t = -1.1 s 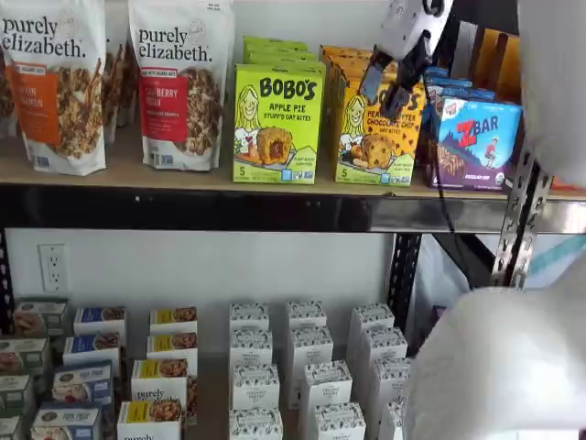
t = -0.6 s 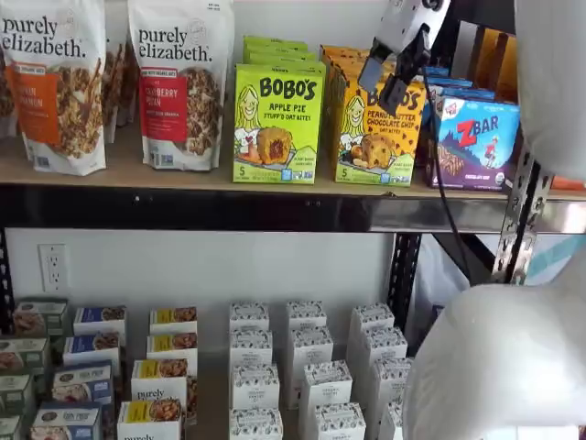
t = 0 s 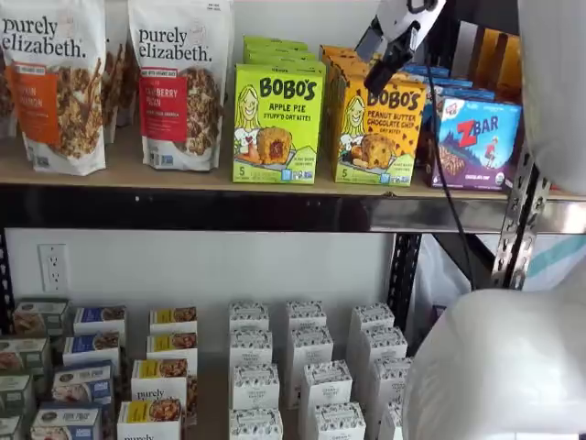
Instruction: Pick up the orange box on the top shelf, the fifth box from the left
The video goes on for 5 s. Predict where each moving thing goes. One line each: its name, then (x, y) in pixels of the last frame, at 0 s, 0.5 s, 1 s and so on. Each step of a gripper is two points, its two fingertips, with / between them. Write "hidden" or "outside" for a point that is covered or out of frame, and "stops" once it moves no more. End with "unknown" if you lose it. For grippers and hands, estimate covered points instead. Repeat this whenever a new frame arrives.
robot gripper: (362, 56)/(372, 90) (370, 62)/(380, 98) (377, 67)/(387, 105) (376, 73)/(387, 110) (374, 78)/(388, 115) (374, 84)/(388, 119) (374, 89)/(387, 123) (374, 94)/(387, 125) (376, 99)/(385, 126) (378, 107)/(385, 128) (380, 115)/(384, 128)

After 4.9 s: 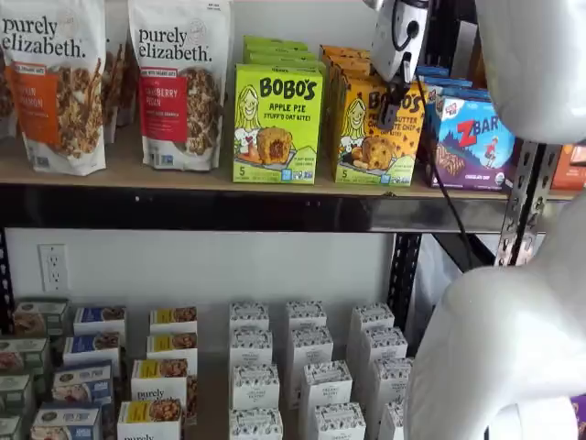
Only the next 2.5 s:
orange Bobo's oat bites box: (379, 129) (380, 129) (381, 130) (382, 130) (384, 127) (388, 121)

